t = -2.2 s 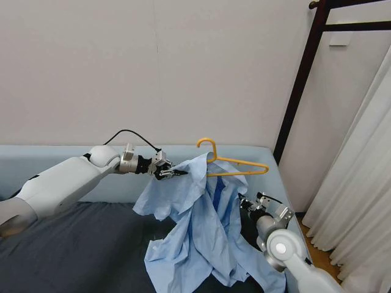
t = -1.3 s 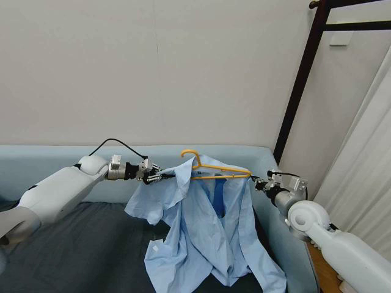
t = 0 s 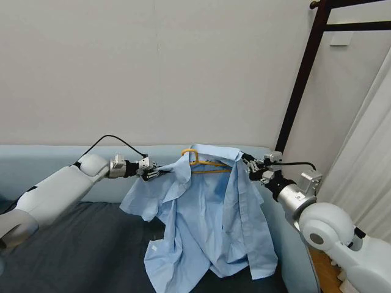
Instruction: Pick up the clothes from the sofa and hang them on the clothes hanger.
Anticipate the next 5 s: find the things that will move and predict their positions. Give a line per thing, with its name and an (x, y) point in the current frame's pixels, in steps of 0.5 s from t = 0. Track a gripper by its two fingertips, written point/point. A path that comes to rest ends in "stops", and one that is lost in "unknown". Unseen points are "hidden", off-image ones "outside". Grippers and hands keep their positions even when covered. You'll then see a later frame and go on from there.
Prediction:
light blue shirt: (202, 212) (208, 199) (218, 167) (225, 155) (228, 160) (235, 167) (244, 173) (251, 179) (250, 187) (248, 193) (246, 193)
orange plastic hanger: (197, 166) (208, 145) (215, 112) (224, 102) (230, 103) (236, 108) (243, 115) (248, 121) (248, 130) (248, 136) (250, 135)
robot's left gripper: (170, 170)/(170, 170) (180, 154)/(180, 154) (183, 123)/(183, 123) (189, 113)/(189, 113) (194, 113)/(195, 114) (181, 115)/(181, 116) (189, 121)/(189, 122) (208, 127)/(207, 127) (209, 135)/(209, 136) (210, 137)/(210, 137) (211, 126)/(210, 134)
robot's right gripper: (241, 156)/(241, 156) (228, 152)/(228, 152) (240, 130)/(240, 130) (236, 136)/(236, 136) (242, 154)/(238, 157) (252, 167)/(234, 183) (296, 109)/(276, 126) (306, 122)/(289, 142) (287, 143)/(280, 154) (282, 150)/(281, 152) (279, 152)/(278, 153)

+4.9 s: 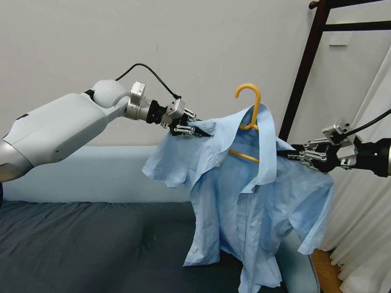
light blue shirt: (244, 193) (250, 191) (284, 178) (291, 174) (289, 175) (285, 177) (289, 174) (292, 174) (291, 177) (298, 175) (319, 162)
orange plastic hanger: (249, 136) (251, 131) (284, 107) (281, 103) (279, 102) (278, 104) (281, 105) (287, 106) (289, 106) (303, 103) (339, 93)
robot's left gripper: (211, 130)/(210, 136) (209, 112)/(205, 133) (206, 107)/(211, 135) (224, 117)/(241, 141) (241, 122)/(262, 138) (250, 121)/(258, 127) (263, 115)/(263, 115) (267, 107)/(268, 107) (247, 119)/(260, 125) (196, 133)/(220, 140) (149, 170)/(175, 174)
robot's right gripper: (280, 151)/(279, 152) (284, 146)/(282, 147) (314, 119)/(311, 119) (316, 110)/(313, 110) (311, 114)/(308, 114) (310, 114)/(308, 115) (313, 113)/(310, 113) (314, 116)/(311, 116) (310, 115)/(307, 115) (330, 113)/(327, 113) (357, 106)/(354, 106)

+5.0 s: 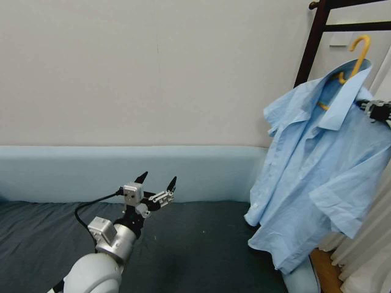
light blue shirt: (319, 162) (325, 164) (312, 162) (309, 139) (308, 133) (304, 134) (300, 137) (296, 137) stops
orange plastic hanger: (339, 93) (365, 89) (337, 85) (331, 59) (334, 50) (331, 50) (327, 54) (324, 56) stops
robot's left gripper: (149, 170)/(175, 174) (150, 186)/(176, 190) (149, 191)/(175, 194) (144, 190)/(171, 194) (136, 188)/(164, 192) (129, 184)/(157, 186) (130, 183)/(158, 186) (131, 185)/(160, 188) (116, 213)/(144, 211) (123, 239)/(151, 239) (127, 244)/(155, 244)
robot's right gripper: (357, 106)/(354, 106) (385, 111)/(382, 112) (346, 101)/(343, 101) (349, 54)/(346, 55) (353, 47)/(350, 48) (349, 50)/(346, 50) (342, 58)/(330, 59) (354, 50)/(323, 53) (297, 140)/(270, 144) (303, 210)/(273, 212) (306, 248)/(275, 248)

